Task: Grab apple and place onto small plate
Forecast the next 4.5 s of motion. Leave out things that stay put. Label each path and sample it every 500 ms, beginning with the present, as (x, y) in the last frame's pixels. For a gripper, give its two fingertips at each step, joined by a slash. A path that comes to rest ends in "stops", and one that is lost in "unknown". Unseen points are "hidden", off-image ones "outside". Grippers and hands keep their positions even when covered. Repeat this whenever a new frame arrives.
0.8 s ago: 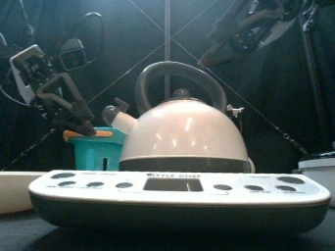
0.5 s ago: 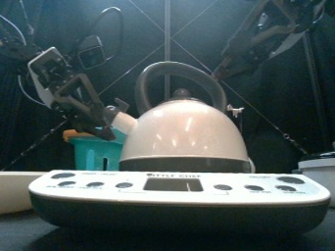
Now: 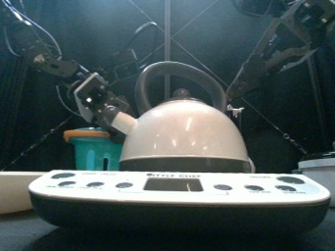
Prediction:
red apple: hidden hidden hidden hidden hidden hidden hidden (95, 133) (89, 147) (82, 161)
left gripper: (137, 154)/(148, 146) (143, 164)/(153, 156) (148, 174)/(158, 167) (153, 173)/(162, 167) (156, 158)/(163, 152) (151, 136)/(158, 131) (124, 134)/(130, 129) (93, 137)/(100, 132) (85, 153)/(93, 148) (76, 170)/(86, 165)
right gripper: (230, 100)/(227, 96) (231, 104)/(228, 100) (233, 108)/(229, 105) (234, 111)/(231, 107) (235, 112)/(232, 109) (236, 114)/(233, 110) (237, 115)/(233, 111) stops

